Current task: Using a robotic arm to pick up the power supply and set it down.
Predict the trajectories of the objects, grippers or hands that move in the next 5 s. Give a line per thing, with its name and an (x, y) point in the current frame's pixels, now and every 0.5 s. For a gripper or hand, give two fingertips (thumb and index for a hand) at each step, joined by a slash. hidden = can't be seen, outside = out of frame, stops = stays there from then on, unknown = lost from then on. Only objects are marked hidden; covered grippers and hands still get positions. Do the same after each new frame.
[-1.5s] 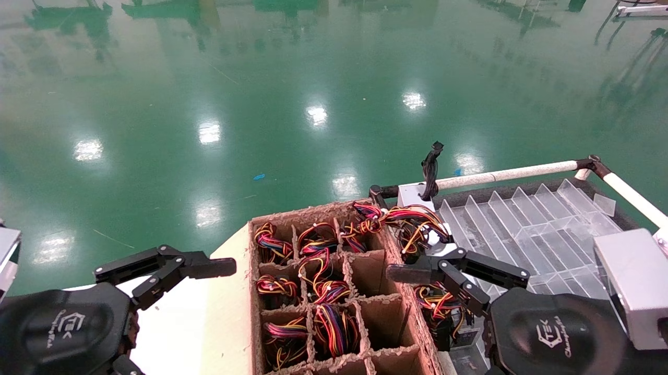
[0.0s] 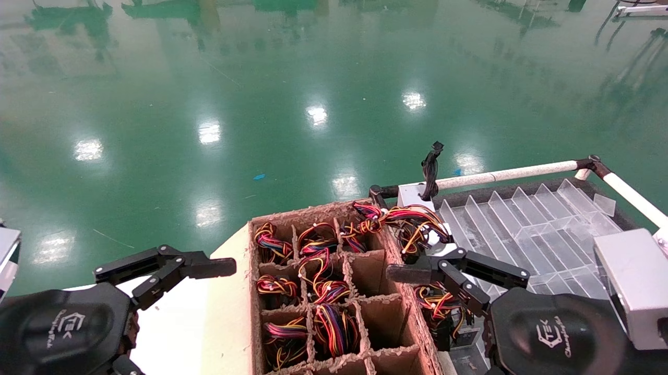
grey power supply with coloured cables: (360, 236) (360, 236) (360, 236) (360, 236) (360, 236) (360, 236) (360, 236) (360, 236) (362, 223) (364, 209) (365, 195)
robot's left gripper: outside/(235, 264) (236, 373)/(238, 267) (248, 350)/(247, 281) (254, 325)/(254, 299) (255, 315)/(255, 308) (255, 314)/(255, 309) (255, 314)/(255, 309) (255, 314)/(255, 309) (255, 314)/(255, 309) (255, 319)/(255, 305) (252, 339)/(251, 288)
robot's right gripper: outside/(394, 298) outside/(394, 298) (395, 361)/(399, 281) (384, 299)/(398, 252) (364, 287)/(379, 249) (348, 275)/(365, 242) (342, 263)/(358, 237) (344, 254)/(353, 240) (348, 244)/(351, 241) (353, 223)/(354, 221) (378, 157)/(380, 156)

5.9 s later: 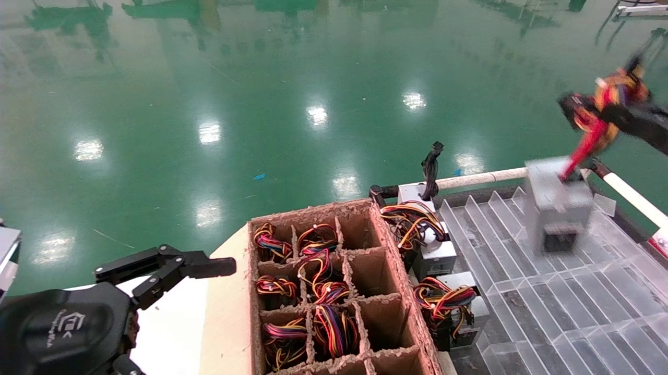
grey power supply with coloured cables: (569, 184) (555, 278) (535, 325) (510, 336) (495, 338) (495, 344) (494, 354) (492, 356) (489, 351) (490, 348) (496, 347)
robot's right gripper: (586, 123)/(588, 121) (594, 228)/(595, 226) (570, 287)/(570, 285) (539, 306)/(540, 304) (519, 310)/(519, 308) (519, 321)/(520, 319) (515, 342)/(516, 340) (498, 361)/(499, 359) (494, 365)/(496, 359) (498, 366)/(503, 347) outside/(533, 353)

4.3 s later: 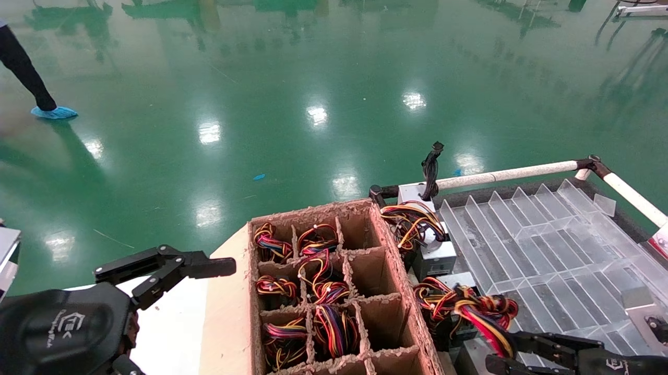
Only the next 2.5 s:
human hand: outside outside (60, 39)/(54, 46) (117, 31)/(111, 39) (162, 35)/(155, 42) (208, 39)/(200, 45)
robot's right gripper: (494, 364)/(498, 351) outside/(518, 348) outside/(558, 356) (554, 363)/(561, 322) (515, 358)/(519, 307) (475, 363)/(476, 300)

